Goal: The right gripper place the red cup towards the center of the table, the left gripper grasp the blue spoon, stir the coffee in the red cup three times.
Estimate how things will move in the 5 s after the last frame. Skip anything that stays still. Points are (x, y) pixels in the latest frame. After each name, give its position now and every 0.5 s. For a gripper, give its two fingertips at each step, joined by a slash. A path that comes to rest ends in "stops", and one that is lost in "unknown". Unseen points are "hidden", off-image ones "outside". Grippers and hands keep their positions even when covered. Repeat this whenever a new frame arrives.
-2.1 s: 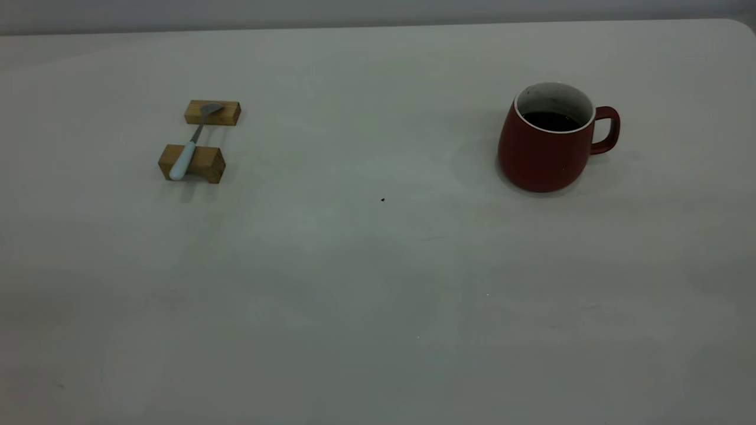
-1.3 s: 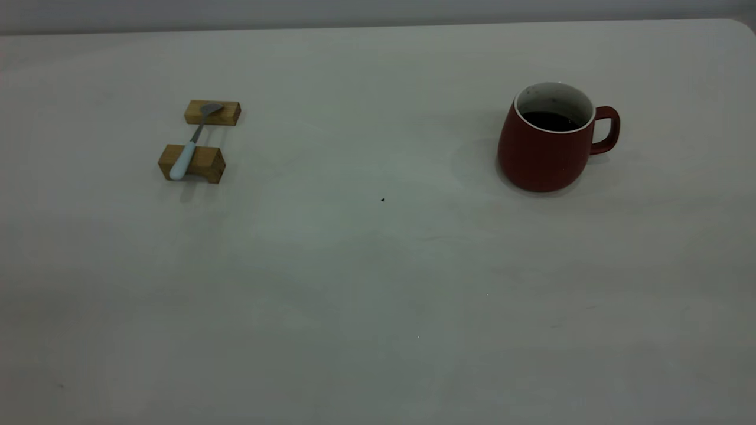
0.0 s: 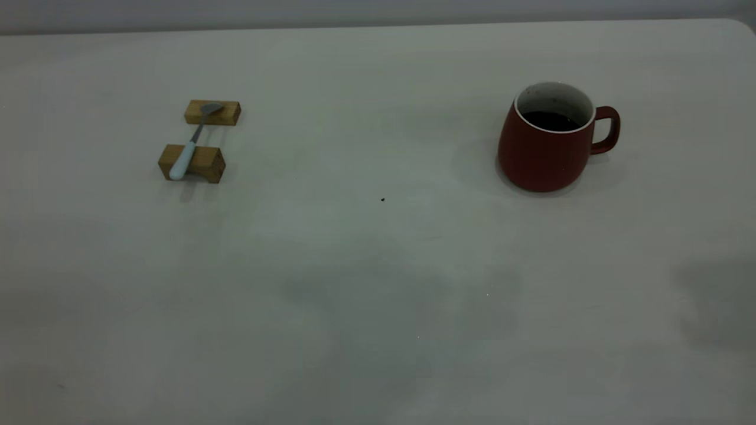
red cup: (550, 137) (550, 137) (550, 137) (550, 137) (550, 137) (536, 132) (508, 135) (456, 153) (419, 167) (415, 169) (411, 171)
robot's right gripper: outside (727, 47)/outside (679, 100)/(695, 54) (622, 130)/(615, 82) (610, 146)/(602, 99) (587, 142)/(584, 114) (565, 140)/(566, 128) (494, 161)/(496, 149) (457, 175)/(460, 163) (449, 176)/(462, 140) outside

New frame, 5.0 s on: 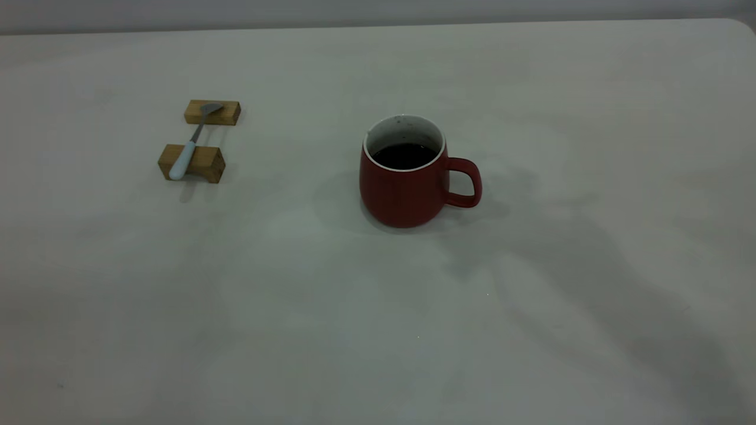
robot's left gripper: outside outside outside outside outside outside outside outside (70, 122)/(135, 120) (138, 161)/(192, 162) (165, 185)/(192, 185)

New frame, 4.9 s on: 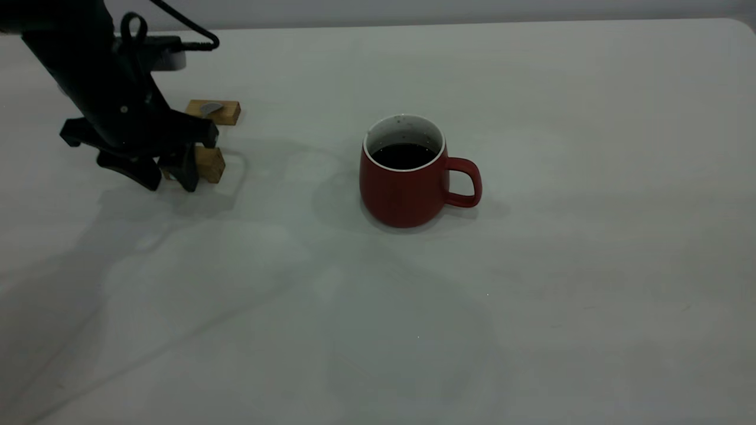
blue-handled spoon: (194, 142) (186, 130) (283, 41) (340, 71) (397, 100) (427, 117) (421, 119) (416, 120) (410, 127) (403, 136) (396, 146)
robot's left gripper: (157, 183)/(195, 184) (178, 156)/(191, 156) (317, 12)/(327, 0) outside (447, 80)/(449, 69) (444, 102)/(446, 93) (452, 89)/(454, 80) (436, 91)/(440, 79) (414, 102)/(420, 92) (431, 124)/(438, 114) (426, 134)/(434, 122)

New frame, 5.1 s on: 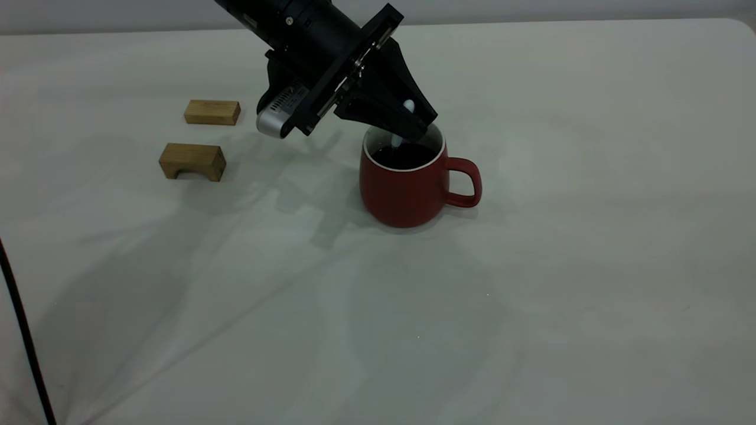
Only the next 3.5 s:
blue-handled spoon: (395, 148) (417, 155) stops
robot's left gripper: (424, 136)/(435, 121) (392, 114)/(414, 90) outside outside outside outside outside outside

